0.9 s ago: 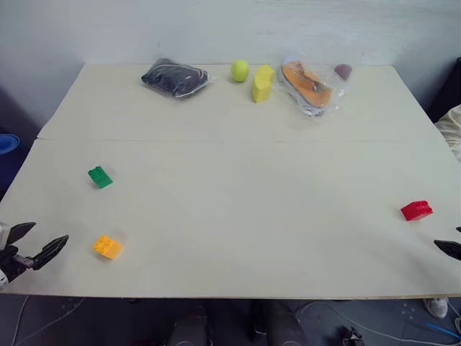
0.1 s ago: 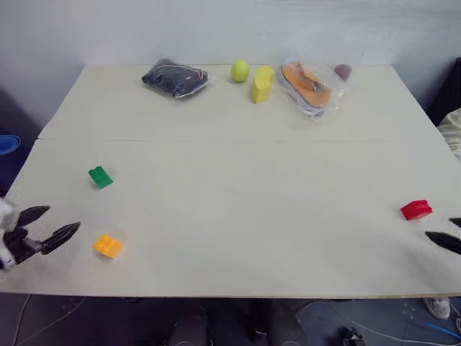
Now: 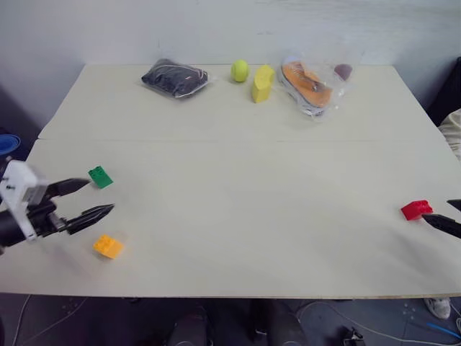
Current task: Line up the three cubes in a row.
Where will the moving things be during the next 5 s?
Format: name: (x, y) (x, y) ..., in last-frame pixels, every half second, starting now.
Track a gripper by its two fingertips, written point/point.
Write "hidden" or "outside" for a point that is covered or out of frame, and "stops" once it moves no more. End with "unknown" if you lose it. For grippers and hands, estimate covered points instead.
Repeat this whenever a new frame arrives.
red toy brick: (416, 210) (416, 208) (415, 205) (411, 203) (403, 200) (311, 211) (301, 210) stops
green toy brick: (100, 177) hidden hidden hidden hidden hidden hidden hidden hidden (91, 180) (90, 180)
left gripper: (91, 181)/(115, 205) (143, 177)/(157, 211) (192, 174)/(196, 217) (192, 171)/(197, 214) (194, 167)/(200, 211) (211, 193)/(207, 242) (201, 192)/(201, 238) (148, 183)/(162, 218) (105, 170)/(124, 198) (62, 156)/(86, 177) (76, 168)/(97, 187)
right gripper: (447, 201)/(421, 215) (434, 196)/(409, 205) (420, 193)/(397, 198) (410, 195)/(394, 202) (400, 191)/(390, 197) (300, 203)/(304, 218) (290, 199)/(295, 217) (283, 180)/(292, 213) (267, 175)/(277, 214) (251, 171)/(261, 214) (259, 169)/(266, 215)

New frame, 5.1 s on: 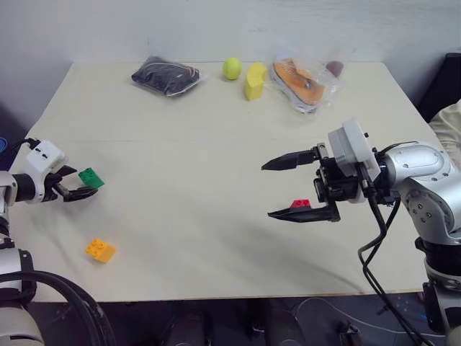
red toy brick: (300, 209) (300, 209) (305, 210) stops
green toy brick: (91, 180) (97, 178) (141, 181) (226, 211) (241, 209) (249, 208) stops
orange toy brick: (100, 251) (101, 250) (106, 246) (109, 244) hidden (114, 239) hidden (109, 243) (110, 242) (110, 240) (139, 218)
left gripper: (78, 171)/(99, 190) (98, 176)/(105, 187) (144, 178)/(147, 190) (229, 205)/(227, 222) (243, 204)/(242, 219) (248, 201)/(248, 219) (222, 196)/(227, 222) (124, 203)/(143, 228) (85, 238)/(109, 256) (114, 225)/(132, 241) (151, 212)/(156, 225)
right gripper: (261, 168)/(267, 214) (266, 169)/(272, 215) (283, 181)/(289, 224) (324, 192)/(324, 229) (331, 191)/(330, 227) (328, 193)/(325, 228) (324, 190)/(322, 226) (309, 181)/(312, 219) (295, 186)/(304, 225) (295, 191)/(304, 231) (300, 192)/(306, 232)

